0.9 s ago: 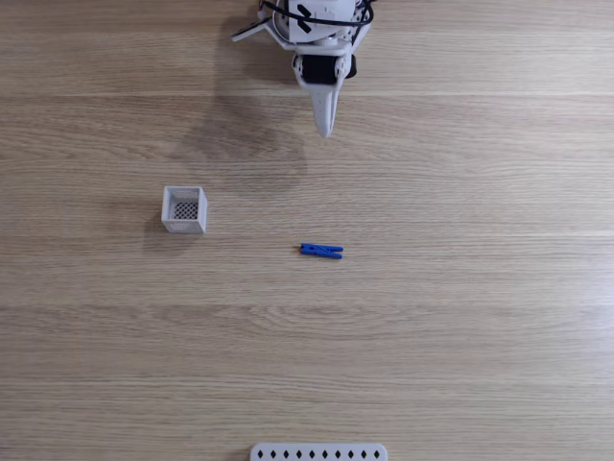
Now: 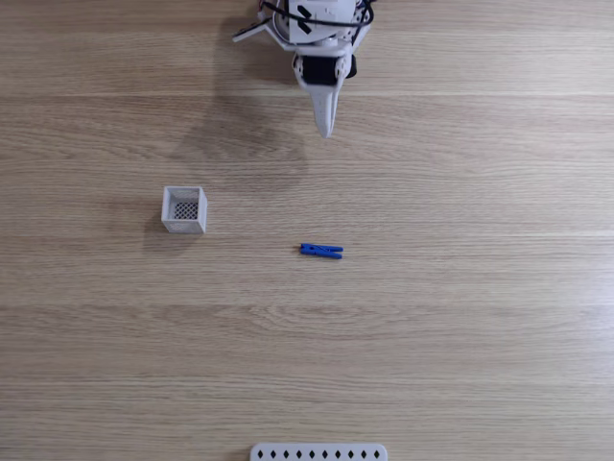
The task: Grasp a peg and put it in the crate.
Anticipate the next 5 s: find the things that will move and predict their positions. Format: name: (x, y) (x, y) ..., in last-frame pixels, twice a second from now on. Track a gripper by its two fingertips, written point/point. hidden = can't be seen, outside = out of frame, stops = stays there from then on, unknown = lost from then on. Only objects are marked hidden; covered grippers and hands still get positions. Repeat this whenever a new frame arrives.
blue clothes peg: (321, 251) (321, 251) (321, 251) (321, 251) (321, 251) (322, 251) (314, 248) (265, 232) (218, 216) (181, 199) (184, 207)
gripper: (327, 135)/(327, 135) (328, 137)/(328, 137) (320, 200)/(320, 201) (317, 235)/(314, 252) (321, 233)/(315, 250) (325, 235)/(319, 252) (324, 240)/(323, 244) (306, 235)/(309, 238) (207, 206)/(212, 208) (175, 192)/(180, 195) (173, 192)/(192, 205)

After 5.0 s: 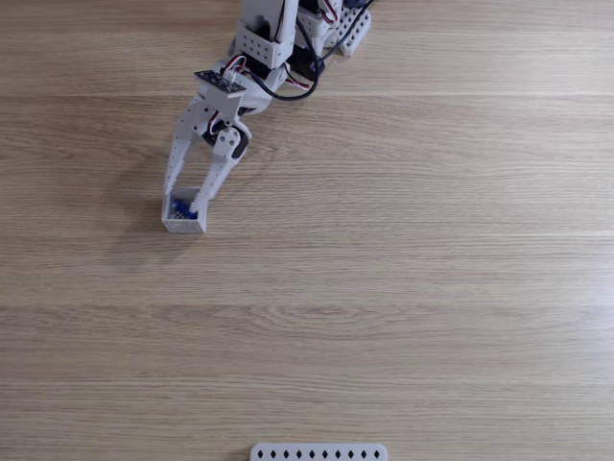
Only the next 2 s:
gripper: (173, 192)/(192, 205) (205, 199)/(206, 199) (313, 153)/(313, 153) (328, 128)/(328, 128) (327, 132)/(327, 132)

